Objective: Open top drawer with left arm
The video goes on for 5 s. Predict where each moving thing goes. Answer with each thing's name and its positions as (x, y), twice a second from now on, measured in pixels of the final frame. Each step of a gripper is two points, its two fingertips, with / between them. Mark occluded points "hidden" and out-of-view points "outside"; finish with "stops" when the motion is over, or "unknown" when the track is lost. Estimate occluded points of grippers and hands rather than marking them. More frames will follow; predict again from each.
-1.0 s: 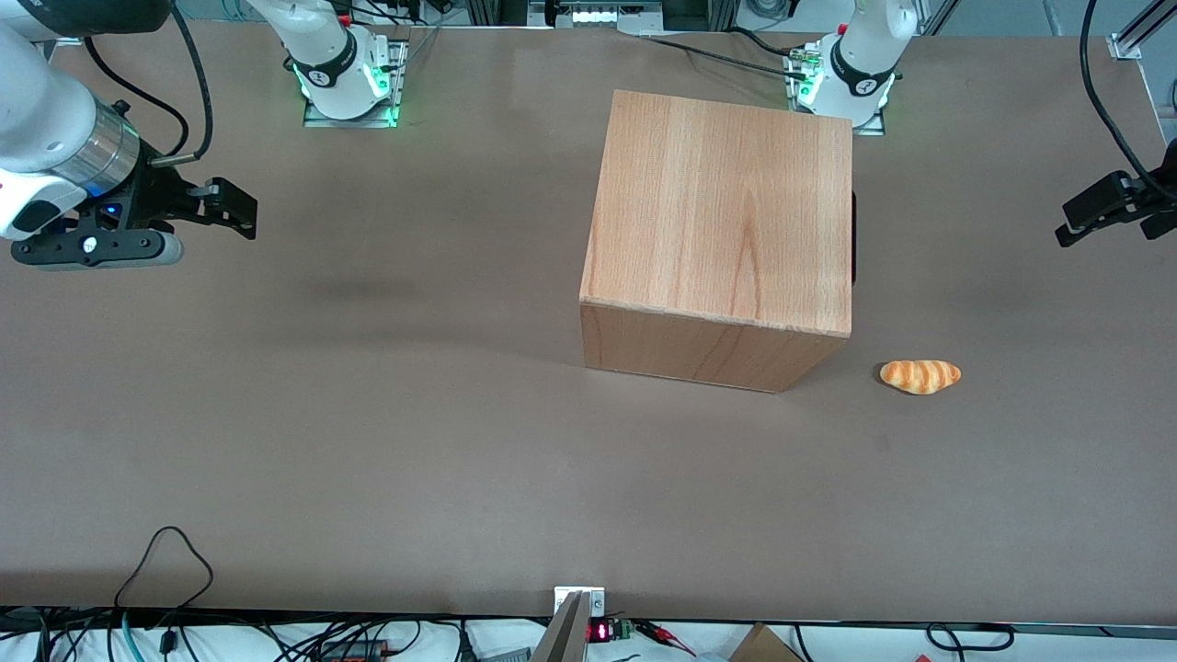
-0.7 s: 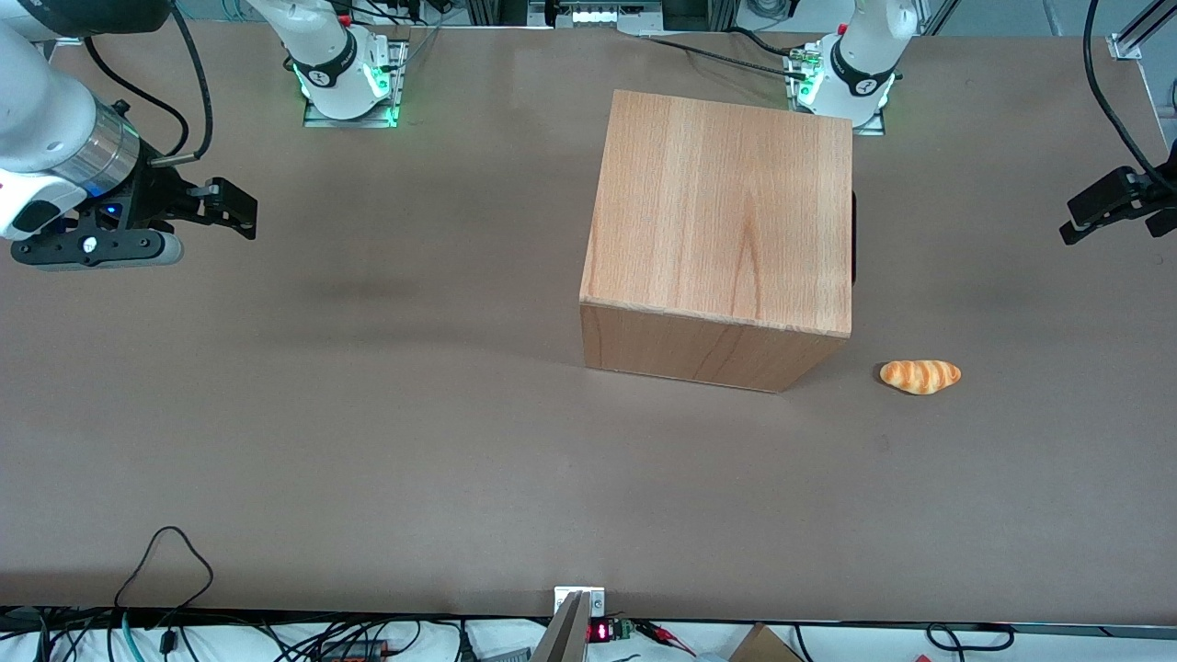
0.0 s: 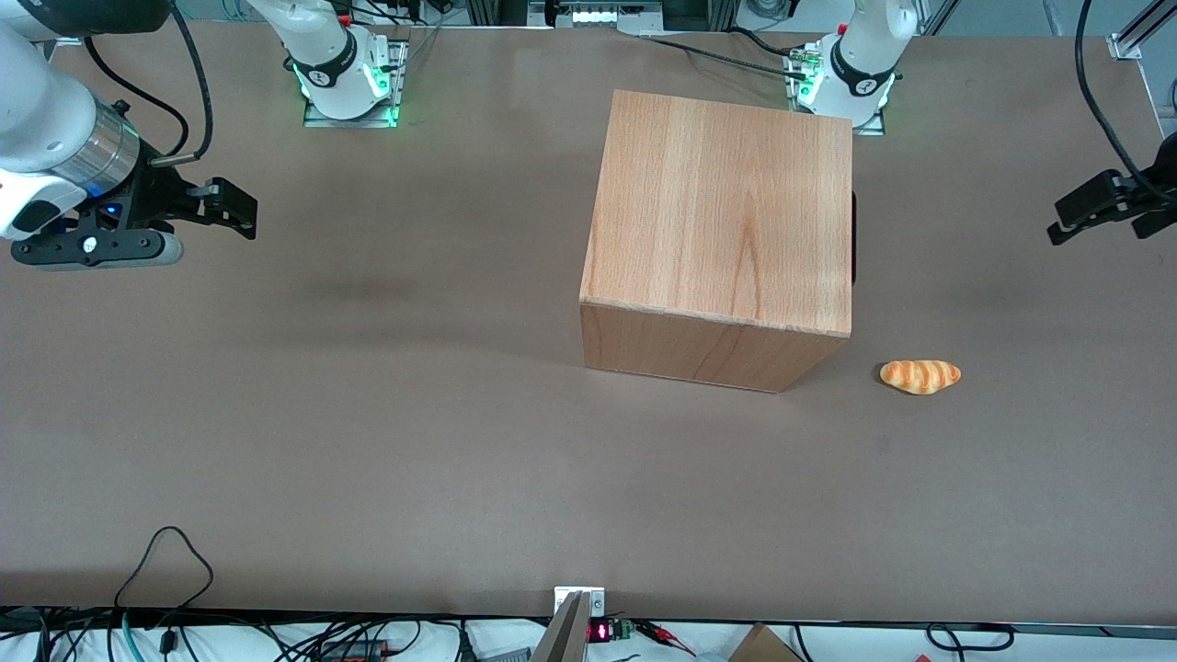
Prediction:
wooden top drawer with black handle: (750, 241) (750, 241) (750, 241) (750, 241) (750, 241) (750, 241) (754, 241) (757, 241) (785, 244) (835, 248) (880, 252)
right gripper: (1052, 239)/(1057, 210) (979, 249)/(986, 223) (900, 265)/(906, 243) (868, 267)/(874, 246) (855, 262)/(862, 242) (854, 255)/(857, 238) (854, 254)/(858, 240) (855, 254)/(859, 242) (881, 259)/(885, 248) (934, 264)/(937, 253) (983, 265)/(985, 254)

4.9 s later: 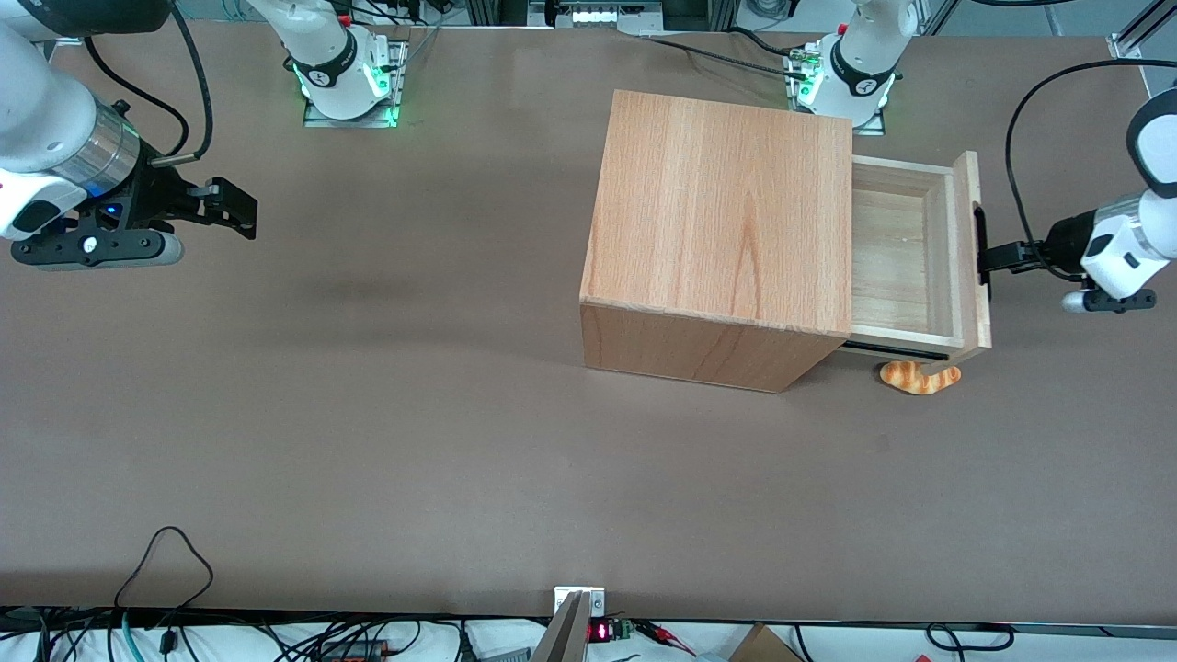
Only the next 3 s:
right gripper: (978, 265)/(980, 254) (1004, 267)/(1009, 256) (1049, 267)/(1063, 252) (1082, 254)/(1096, 231) (1053, 247)/(1062, 218) (1039, 240)/(1045, 207) (1044, 233)/(1048, 198)

